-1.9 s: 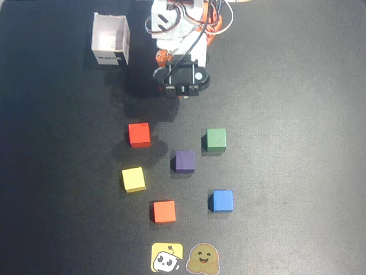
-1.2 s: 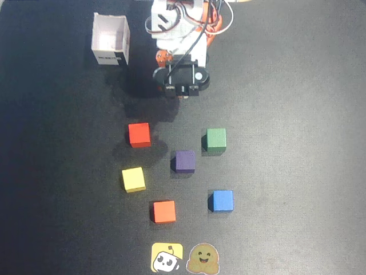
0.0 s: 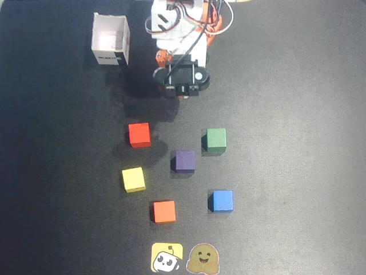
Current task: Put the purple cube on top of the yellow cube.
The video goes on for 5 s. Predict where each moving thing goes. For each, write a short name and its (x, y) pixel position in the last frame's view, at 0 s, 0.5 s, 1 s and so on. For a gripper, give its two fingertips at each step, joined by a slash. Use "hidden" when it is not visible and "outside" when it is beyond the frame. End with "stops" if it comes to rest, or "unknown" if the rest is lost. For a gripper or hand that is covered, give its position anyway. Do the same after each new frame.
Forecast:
gripper: (182, 97)/(181, 97) (182, 97)/(181, 97) (182, 97)/(181, 97) (182, 97)/(181, 97) (182, 97)/(177, 97) (186, 105)/(173, 104) (187, 136)/(172, 135) (191, 158)/(176, 156) (197, 166)/(182, 164) (197, 169)/(176, 167) (197, 164)/(176, 162)

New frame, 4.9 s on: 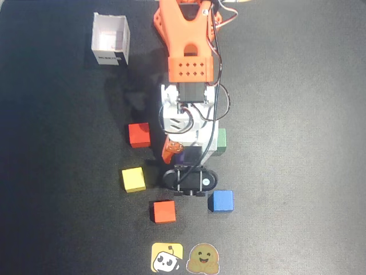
purple cube: (185, 162) (186, 162) (187, 162) (185, 158) (176, 147) (160, 142) (143, 149) (134, 159) (135, 165) (133, 166) (132, 168)
gripper: (197, 165)/(176, 163) (197, 163)/(177, 162) (197, 165)/(184, 164) (197, 164)/(185, 163) (188, 152)/(177, 150) (165, 147)/(153, 144) (156, 158)/(145, 153) (142, 170)/(130, 166) (141, 171)/(129, 169) (137, 172)/(125, 171) (138, 174)/(126, 172)

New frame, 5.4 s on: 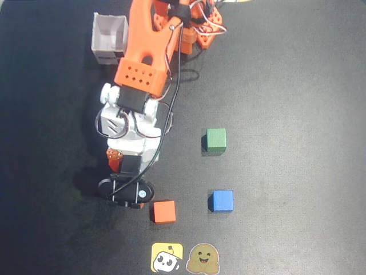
gripper: (138, 174)/(126, 172) (140, 177)/(128, 175) (140, 179)/(128, 177) (140, 179)/(128, 176) (140, 180)/(126, 176) (140, 180)/(122, 175) (142, 180)/(124, 175) (146, 168)/(128, 164) (165, 144)/(165, 144) (177, 118)/(177, 118) (182, 102)/(182, 102)

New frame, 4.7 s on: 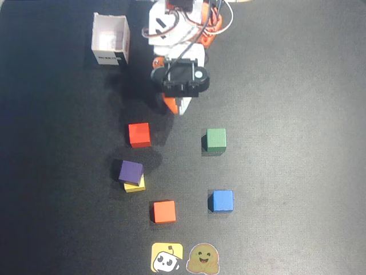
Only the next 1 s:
gripper: (178, 113)/(177, 113) (183, 99)/(183, 99) (186, 97)/(185, 97)

